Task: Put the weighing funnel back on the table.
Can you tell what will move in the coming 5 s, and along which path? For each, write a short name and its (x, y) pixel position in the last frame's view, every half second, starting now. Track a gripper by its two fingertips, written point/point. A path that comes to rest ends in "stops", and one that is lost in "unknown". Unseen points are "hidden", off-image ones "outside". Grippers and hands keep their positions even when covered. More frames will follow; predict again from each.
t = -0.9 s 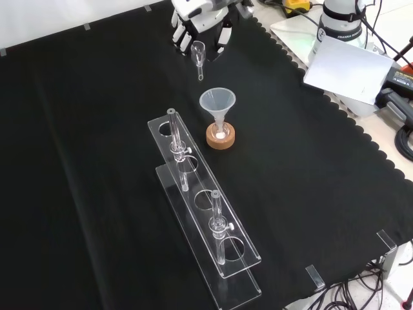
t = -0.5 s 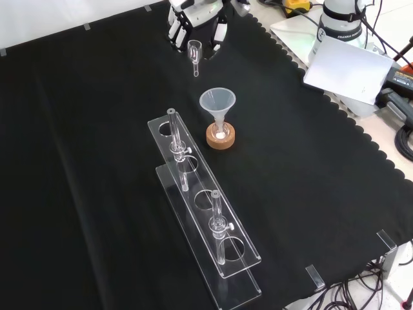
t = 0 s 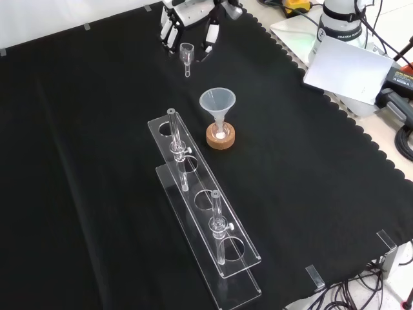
glass weighing funnel: (187, 57) (174, 69) (162, 82) (157, 96) (157, 110) (157, 120) (157, 125) (157, 128) (158, 130) stops
robot gripper: (176, 57)/(197, 61) (163, 69)/(184, 73) (152, 82)/(173, 86) (146, 95)/(167, 100) (146, 109)/(166, 113) (147, 119)/(166, 123) (148, 124)/(167, 128) (148, 127)/(167, 131) (147, 130)/(168, 133) (142, 131)/(171, 131) (133, 128)/(174, 126)

